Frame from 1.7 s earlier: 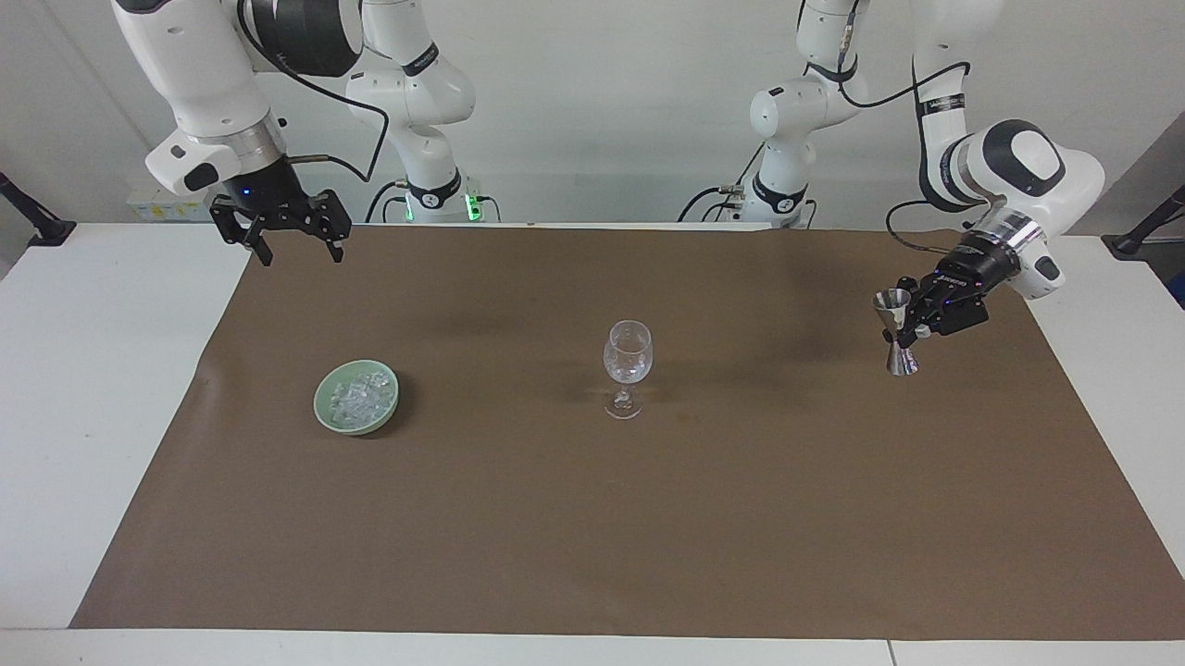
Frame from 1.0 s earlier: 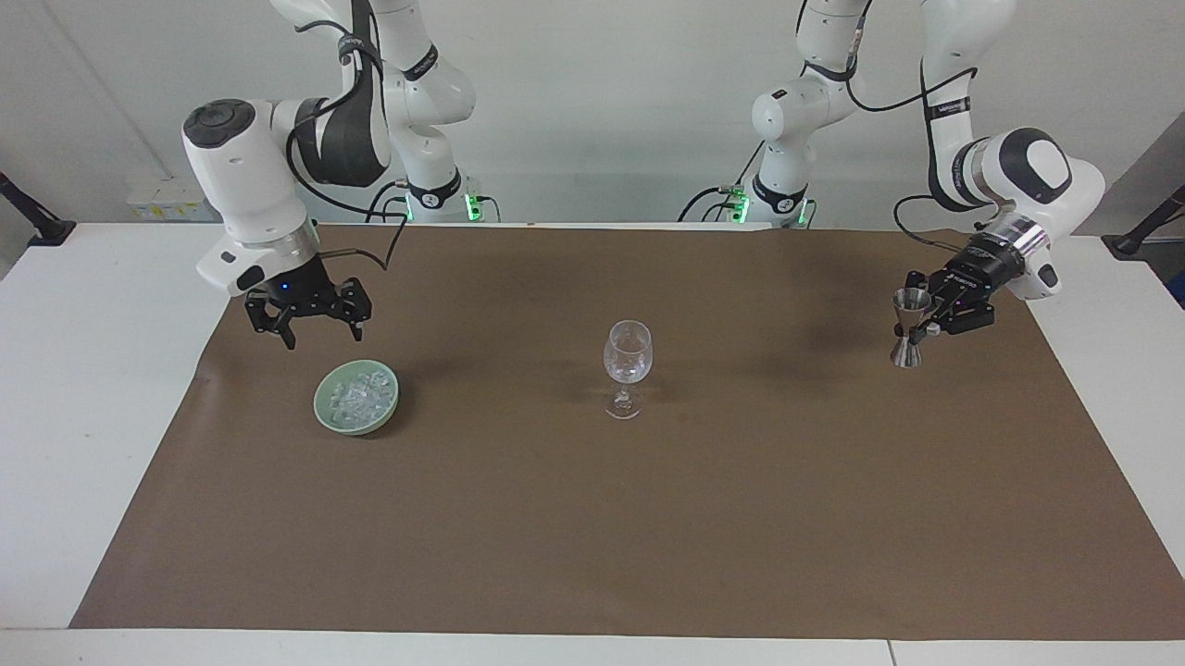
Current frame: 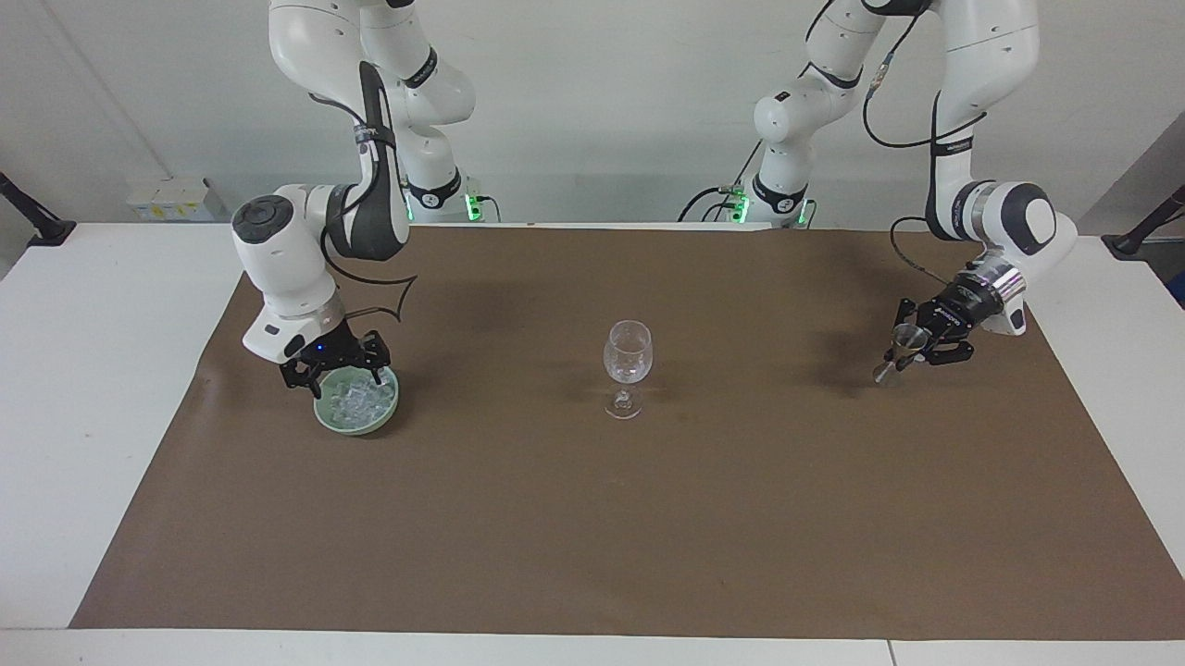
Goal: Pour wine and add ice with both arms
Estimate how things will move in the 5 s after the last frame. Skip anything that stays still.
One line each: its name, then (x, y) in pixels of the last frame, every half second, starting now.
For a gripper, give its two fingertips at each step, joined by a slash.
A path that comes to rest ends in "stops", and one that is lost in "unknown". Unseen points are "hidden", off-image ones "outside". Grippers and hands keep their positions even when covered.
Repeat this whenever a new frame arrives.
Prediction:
metal jigger: (898, 355) (895, 359) (890, 366) (886, 370) stops
clear ice cube: (355, 396) (355, 396) (355, 396) (355, 396) (355, 395) (356, 388) (389, 368) (467, 343) (561, 322) (612, 318) (624, 325)
robot's left gripper: (900, 368)/(890, 360) (898, 373)/(888, 364) (890, 379)/(881, 370) (888, 382)/(878, 373) (885, 384)/(876, 375) (884, 385)/(875, 376) (884, 386)/(873, 375) (886, 389)/(870, 373) (904, 395)/(865, 358) (904, 391)/(867, 351) (911, 389)/(873, 348)
robot's right gripper: (320, 395)/(376, 382) (329, 400)/(375, 389) (337, 405)/(375, 396) (345, 405)/(369, 399) (349, 404)/(364, 401) (342, 395)/(358, 391) (380, 376)/(397, 375) (454, 349)/(472, 348) (554, 328)/(571, 327) (605, 325)/(622, 324) (617, 332)/(633, 331)

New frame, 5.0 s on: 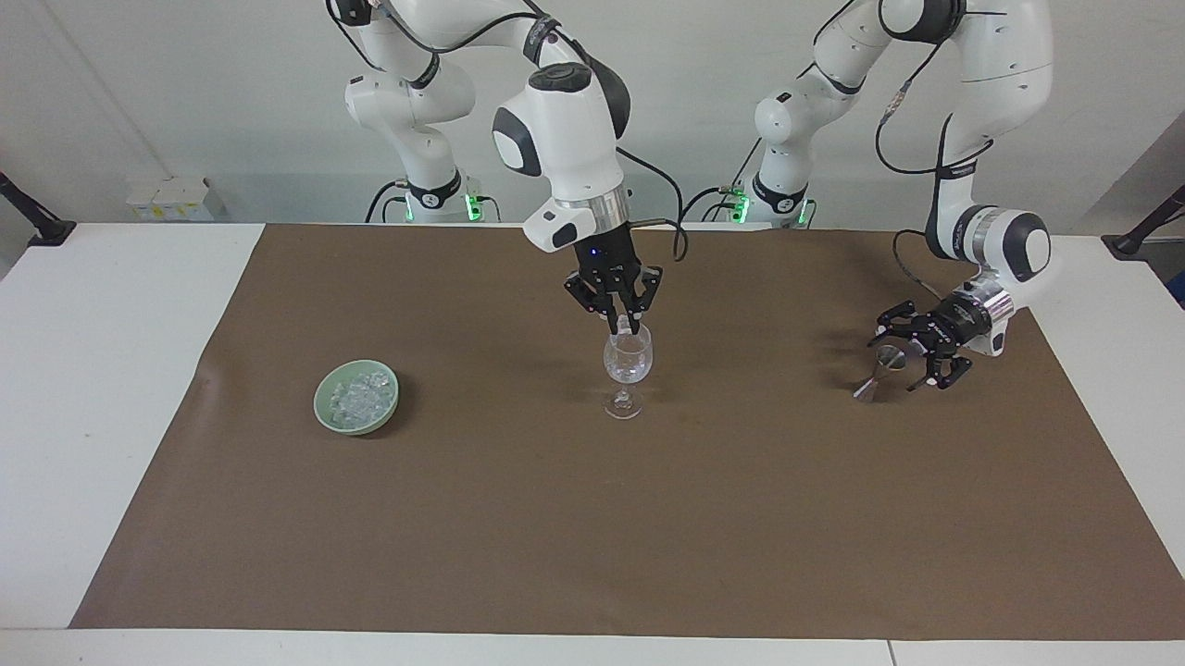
clear ice cube: (624, 326) (629, 329) (628, 361) stops
robot's left gripper: (911, 389)/(873, 348) (920, 383)/(881, 341) (948, 375)/(904, 330) (957, 374)/(908, 328) (948, 367)/(898, 325) (930, 352)/(902, 320) (900, 348)/(905, 324) (894, 330)/(934, 320) (911, 308)/(969, 306) (921, 295)/(980, 292) (920, 290)/(981, 290)
robot's right gripper: (617, 332)/(633, 332) (624, 336)/(641, 336) (615, 334)/(649, 334) (596, 334)/(654, 332) (537, 348)/(597, 352) (437, 338)/(498, 349) (355, 302)/(420, 312) (298, 260)/(365, 268) (268, 233)/(336, 238) stops

